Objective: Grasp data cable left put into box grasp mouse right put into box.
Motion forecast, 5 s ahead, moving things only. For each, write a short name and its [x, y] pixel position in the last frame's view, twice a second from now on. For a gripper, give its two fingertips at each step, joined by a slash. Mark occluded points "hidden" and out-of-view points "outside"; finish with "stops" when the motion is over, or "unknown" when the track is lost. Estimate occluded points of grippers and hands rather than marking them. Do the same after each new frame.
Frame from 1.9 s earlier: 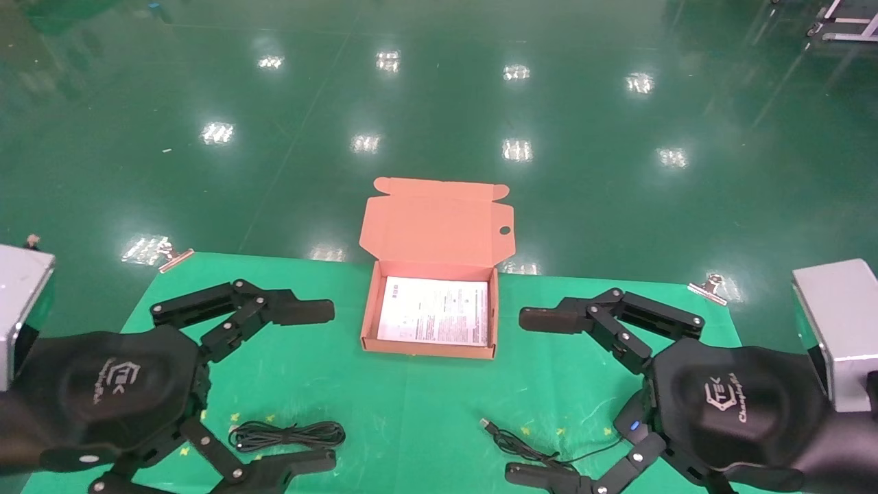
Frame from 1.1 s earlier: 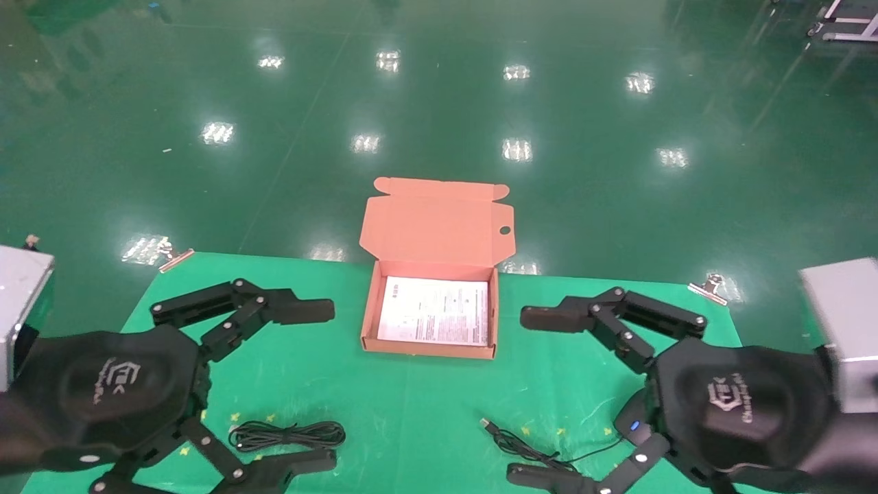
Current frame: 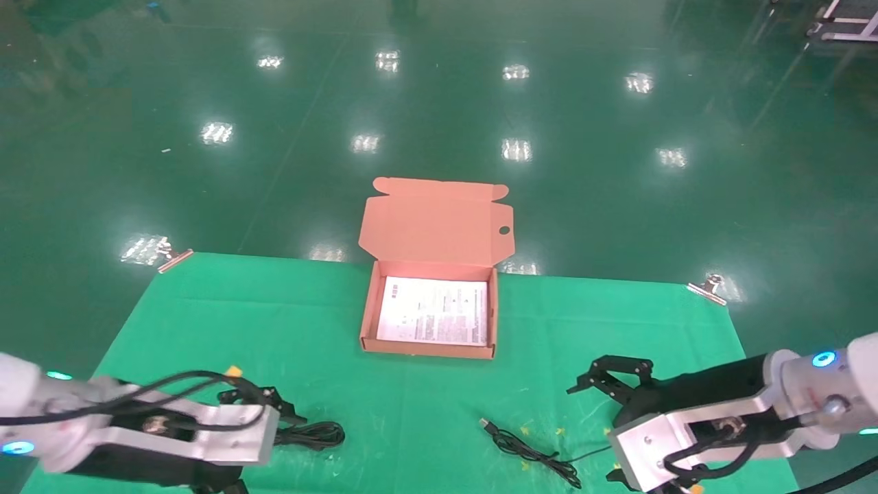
black bundled data cable: [287, 435] [287, 435] [287, 435] [287, 435] [287, 435] [287, 435] [290, 437] [279, 431] [261, 295] [298, 182] [263, 177]
black wired mouse: [638, 416] [638, 416] [638, 416] [638, 416] [638, 416] [638, 416] [638, 416] [637, 414] [564, 298] [446, 203] [425, 189]
robot's left gripper: outside/[304, 443] outside/[292, 439] [292, 485]/[292, 428] [288, 476]/[286, 423] [285, 474]/[284, 423] [287, 469]/[287, 430] [290, 458]/[289, 441] [278, 434]/[278, 427] [261, 315]/[261, 308] [284, 210]/[282, 203] [257, 193]/[256, 185]
robot's right gripper: [604, 477]/[573, 408] [593, 479]/[571, 417] [559, 477]/[551, 418] [545, 474]/[539, 418] [543, 473]/[538, 419] [541, 468]/[537, 426] [538, 457]/[536, 438] [546, 423]/[546, 417] [548, 251]/[550, 246] [447, 117]/[448, 111] [411, 122]/[412, 116]

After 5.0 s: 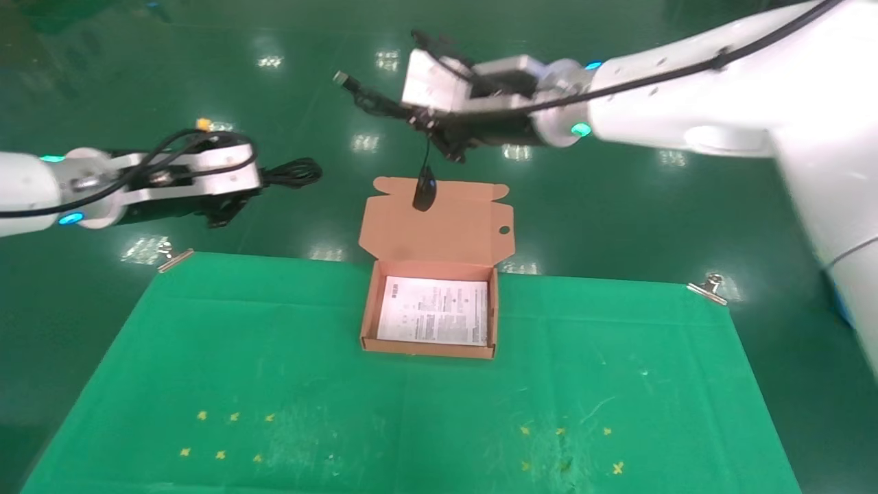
black bundled data cable: [263, 177] [228, 201] [215, 211] [215, 211] [228, 217] [302, 239] [348, 256] [393, 273] [439, 290] [439, 300] [439, 304]
black wired mouse: [425, 189] [408, 270] [401, 308] [403, 314] [406, 320] [407, 320] [407, 320] stops
robot's left gripper: [257, 193]/[256, 185] [208, 220]/[207, 213] [205, 223]/[203, 216] [204, 224]/[203, 216] [222, 231]/[221, 224] [297, 251]/[296, 244] [379, 271]/[379, 265] [418, 289]/[418, 283] [431, 295]/[432, 288] [421, 279]/[421, 262] [392, 234]/[385, 198]
robot's right gripper: [411, 122]/[412, 116] [392, 206]/[392, 201] [400, 257]/[401, 253] [428, 277]/[430, 272] [433, 285]/[435, 278] [467, 265]/[474, 246] [526, 244]/[543, 205] [553, 240]/[577, 190] [556, 241]/[581, 189] [562, 225]/[588, 172] [590, 201]/[609, 142]

